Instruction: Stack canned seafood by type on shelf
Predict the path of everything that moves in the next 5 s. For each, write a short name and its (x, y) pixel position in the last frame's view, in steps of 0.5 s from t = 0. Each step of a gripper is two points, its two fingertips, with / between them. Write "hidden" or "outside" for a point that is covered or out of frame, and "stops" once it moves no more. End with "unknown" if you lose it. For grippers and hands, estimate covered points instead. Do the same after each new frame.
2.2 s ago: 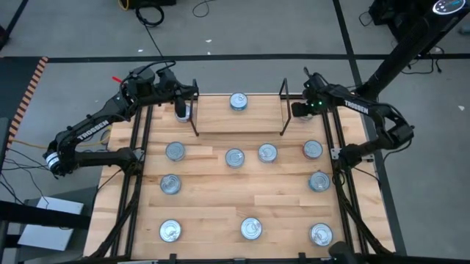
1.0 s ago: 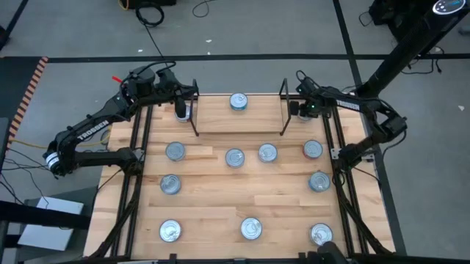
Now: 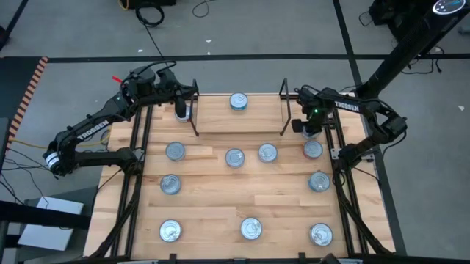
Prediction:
wooden shelf with metal ends: (239, 114) (234, 117) (230, 119) (230, 119) (230, 118) (233, 114) stops
robot's left gripper: (198, 90)/(198, 90) (198, 92)/(198, 92) (198, 92)/(198, 92) (197, 96)/(197, 96) (179, 110)/(179, 110) (180, 110)/(180, 110) (186, 105)/(186, 105) (171, 89)/(171, 89) stops
robot's right gripper: (308, 137)/(308, 137) (302, 150)/(303, 150) (301, 147)/(301, 147) (275, 145)/(275, 145) (271, 129)/(271, 129) (275, 119)/(275, 119) (276, 115)/(276, 115) (285, 131)/(288, 128) (296, 146)/(300, 142) (298, 144)/(302, 140) (294, 155)/(294, 155)

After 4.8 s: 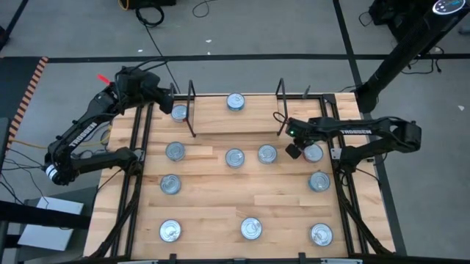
blue-labelled seafood can: hidden (296, 153) hidden hidden hidden (274, 189) (253, 191) (253, 191) stops
robot's left gripper: (171, 91)/(171, 91) (173, 92)/(173, 92) (174, 93)/(174, 93) (177, 96)/(177, 96) (197, 108)/(197, 108) (216, 135)/(216, 135) (231, 157)/(231, 157) (239, 172)/(239, 172) (246, 178)/(246, 178) (250, 177)/(250, 177) (245, 179)/(245, 179)
robot's right gripper: (297, 146)/(297, 146) (291, 167)/(291, 167) (300, 150)/(300, 150) (294, 165)/(294, 165) (285, 186)/(285, 186) (273, 196)/(273, 196) (247, 197)/(247, 197) (265, 203)/(265, 203) (264, 201)/(264, 201) (260, 202)/(260, 202) (256, 200)/(256, 200)

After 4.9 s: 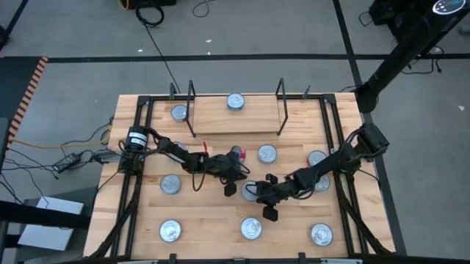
blue-labelled seafood can: (250, 191) (246, 191) (244, 195) (243, 197) (242, 199) (241, 200) (240, 201) (239, 202) hidden hidden hidden
robot's left gripper: (246, 178)/(246, 178) (245, 184)/(245, 184) (245, 189)/(245, 189) (243, 192)/(243, 192) (242, 193)/(242, 193) (237, 185)/(237, 185) (226, 184)/(226, 184) (223, 191)/(223, 191) (215, 187)/(215, 187) stops
robot's right gripper: (257, 202)/(257, 201) (249, 200)/(249, 200) (247, 199)/(247, 199) (246, 198)/(246, 198) (247, 195)/(247, 195) (249, 193)/(250, 191) (249, 194)/(250, 189) (241, 208)/(239, 195) (246, 208)/(240, 193) (243, 207)/(238, 193) (243, 205)/(239, 195)

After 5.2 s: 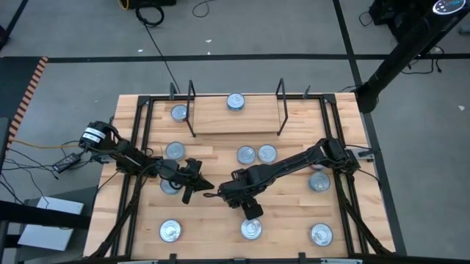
robot's left gripper: (214, 188)/(214, 188) (214, 188)/(214, 188) (218, 173)/(218, 173) (219, 161)/(219, 161) (219, 157)/(219, 157) stops
robot's right gripper: (245, 205)/(241, 195) (247, 201)/(245, 194) (242, 136)/(242, 129) (253, 100)/(253, 93) (260, 101)/(260, 94) (262, 102)/(261, 95) (261, 107)/(261, 97) (257, 101)/(257, 100) (262, 103)/(262, 102) (258, 102)/(258, 102) (260, 98)/(260, 98)

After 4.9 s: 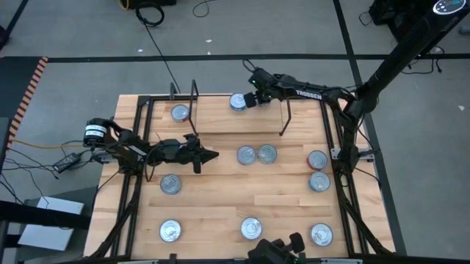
robot's right gripper: (259, 98)/(260, 98) (260, 99)/(260, 99) (255, 103)/(256, 103) (258, 105)/(258, 105) (251, 100)/(251, 100) (257, 102)/(257, 102) (259, 103)/(260, 103) (262, 102)/(262, 102) (262, 102)/(262, 102) (258, 100)/(259, 100) (238, 98)/(238, 98)

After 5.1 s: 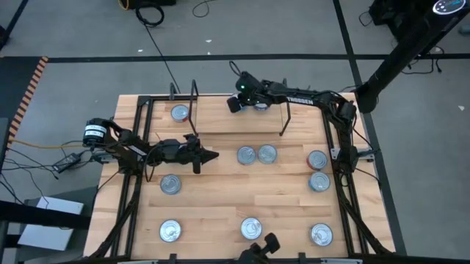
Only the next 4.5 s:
robot's left gripper: (219, 155)/(219, 155) (219, 155)/(219, 155) (219, 155)/(219, 155) (219, 155)/(219, 155) (219, 155)/(219, 155) (219, 155)/(219, 155) (224, 150)/(224, 150) (225, 134)/(225, 134) (223, 125)/(223, 125) (203, 128)/(203, 128)
robot's right gripper: (239, 99)/(239, 99) (255, 102)/(255, 102) (259, 99)/(259, 99) (262, 103)/(262, 103) (262, 103)/(262, 103) (258, 100)/(258, 100) (236, 103)/(236, 103) (223, 113)/(223, 113) (244, 128)/(244, 128) (258, 124)/(258, 124)

